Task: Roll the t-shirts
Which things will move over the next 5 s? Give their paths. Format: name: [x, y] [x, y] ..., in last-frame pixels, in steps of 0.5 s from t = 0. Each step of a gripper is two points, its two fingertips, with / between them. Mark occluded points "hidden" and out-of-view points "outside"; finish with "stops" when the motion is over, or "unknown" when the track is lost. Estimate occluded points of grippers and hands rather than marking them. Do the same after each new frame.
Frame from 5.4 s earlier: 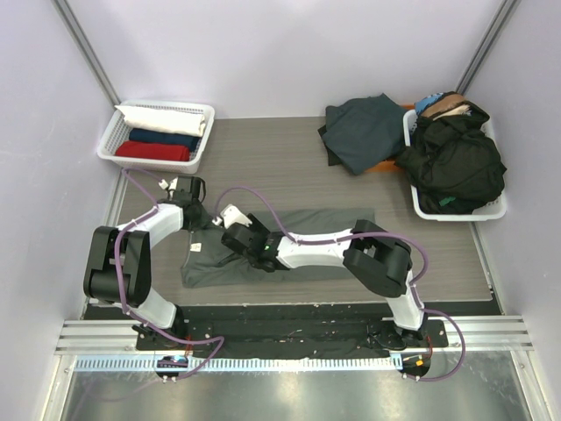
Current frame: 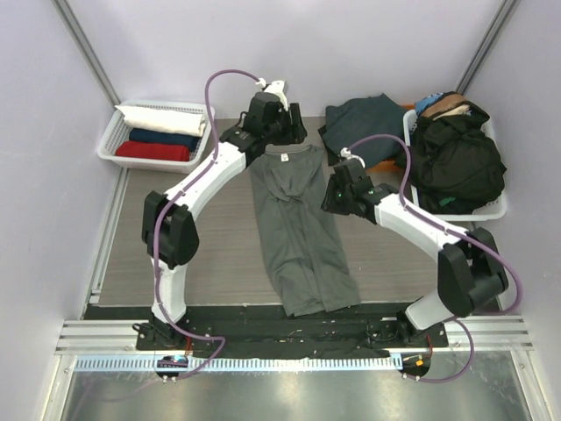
robot's left gripper: [290, 135]/[307, 134] [277, 158]/[290, 159] [273, 162]/[285, 162] [277, 166]/[281, 167] [278, 164]/[279, 164] [273, 169]/[273, 169] [268, 161]/[280, 162] [270, 167]/[282, 168] [276, 173]/[276, 173] [272, 165]/[272, 165] [265, 176]/[266, 176]
robot's right gripper: [323, 206]/[329, 207] [330, 180]/[337, 182] stops

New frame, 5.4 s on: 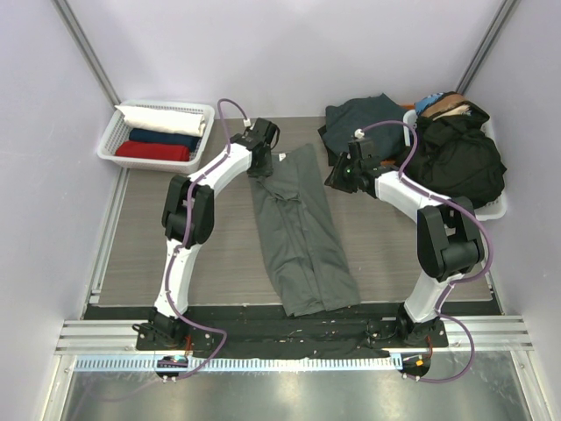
grey t-shirt: [301, 232] [299, 229] [298, 227] [297, 225] [296, 222] [295, 220] [293, 218] [292, 216] [291, 213] [290, 211] [288, 209]
robot's left gripper: [258, 176]/[266, 175] [254, 185]/[254, 185] [259, 197]/[259, 197] [259, 186]/[259, 186] [259, 169]/[260, 169] [244, 169]/[253, 166] [235, 244]/[254, 241] [245, 275]/[260, 271] [254, 277]/[262, 275] [258, 276]/[259, 276] [258, 273]/[259, 273]
robot's right gripper: [327, 183]/[334, 185] [329, 187]/[329, 187] [320, 195]/[320, 195] [319, 195]/[319, 195] [314, 180]/[314, 180] [318, 173]/[321, 174] [325, 240]/[334, 241] [326, 273]/[334, 274] [326, 280]/[333, 281] [327, 282]/[327, 282] [325, 276]/[325, 276]

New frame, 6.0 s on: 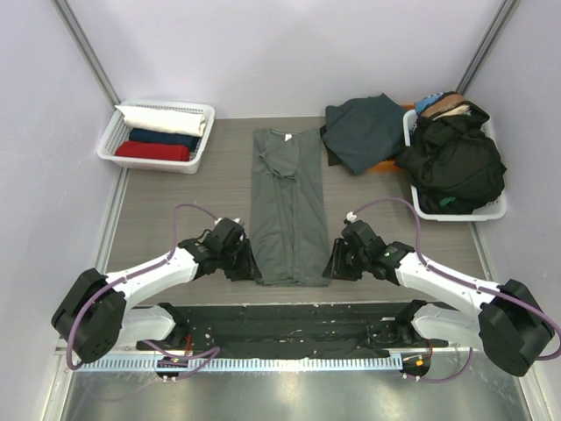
grey t-shirt: [288, 209] [288, 209] [288, 209] [288, 208] [288, 206] [288, 202] [289, 197] stops
robot's left gripper: [254, 277]/[261, 275] [250, 285]/[257, 283] [256, 282]/[257, 282] [259, 280]/[259, 280] [260, 272]/[260, 272] [260, 263]/[261, 262] [258, 254]/[258, 253] [257, 245]/[257, 244] [257, 241]/[262, 237] [255, 226]/[257, 225] [263, 248]/[263, 248]
robot's right gripper: [324, 274]/[331, 276] [326, 282]/[333, 283] [327, 282]/[327, 282] [326, 276]/[326, 276] [330, 266]/[330, 266] [330, 253]/[330, 253] [330, 242]/[330, 242] [332, 237]/[332, 237] [327, 231]/[335, 233] [335, 218]/[338, 219] [328, 245]/[328, 245]

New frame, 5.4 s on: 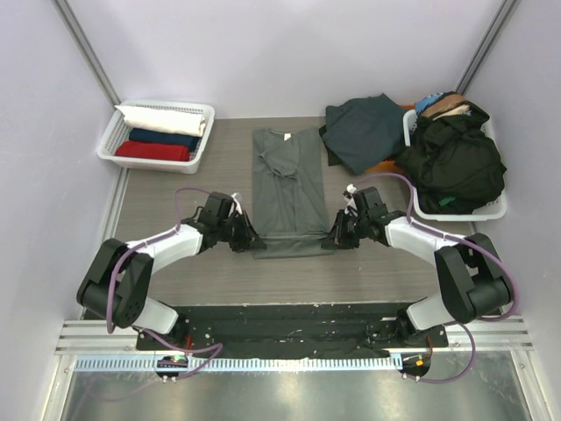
grey t-shirt: [289, 195] [289, 195] [289, 196] [290, 197] [290, 197] [290, 197] [290, 198] [290, 203] [289, 207] [289, 203] [288, 199]
robot's left gripper: [265, 247]/[265, 246] [266, 241]/[266, 240] [264, 243]/[265, 242] [251, 242]/[259, 239] [248, 263]/[258, 260] [255, 260]/[260, 259] [256, 260]/[256, 260] [253, 269]/[253, 269] [257, 264]/[258, 264] [256, 257]/[257, 257] [257, 247]/[257, 247]
robot's right gripper: [324, 246]/[324, 246] [323, 238]/[323, 238] [325, 241]/[325, 241] [328, 241]/[336, 244] [332, 253]/[339, 255] [333, 257]/[333, 257] [333, 257]/[333, 257] [336, 265]/[336, 265] [334, 258]/[334, 258] [330, 245]/[330, 245] [331, 233]/[331, 233]

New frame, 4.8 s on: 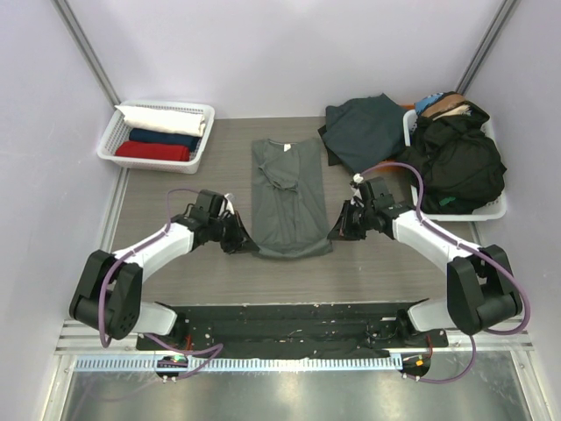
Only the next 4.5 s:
robot's left gripper: [257, 249]/[258, 249] [258, 238]/[258, 238] [254, 234]/[255, 233] [251, 230]/[256, 225] [252, 216]/[253, 215] [274, 235]/[274, 235] [268, 236]/[268, 235] [265, 235]/[265, 235] [253, 234]/[258, 231] [252, 251]/[258, 248]
robot's right gripper: [331, 237]/[331, 237] [332, 226]/[332, 226] [332, 224]/[332, 224] [329, 221]/[333, 223] [330, 208]/[330, 208] [299, 237]/[299, 237] [304, 236]/[304, 236] [322, 232]/[322, 232] [336, 226]/[344, 228] [332, 236]/[340, 238]

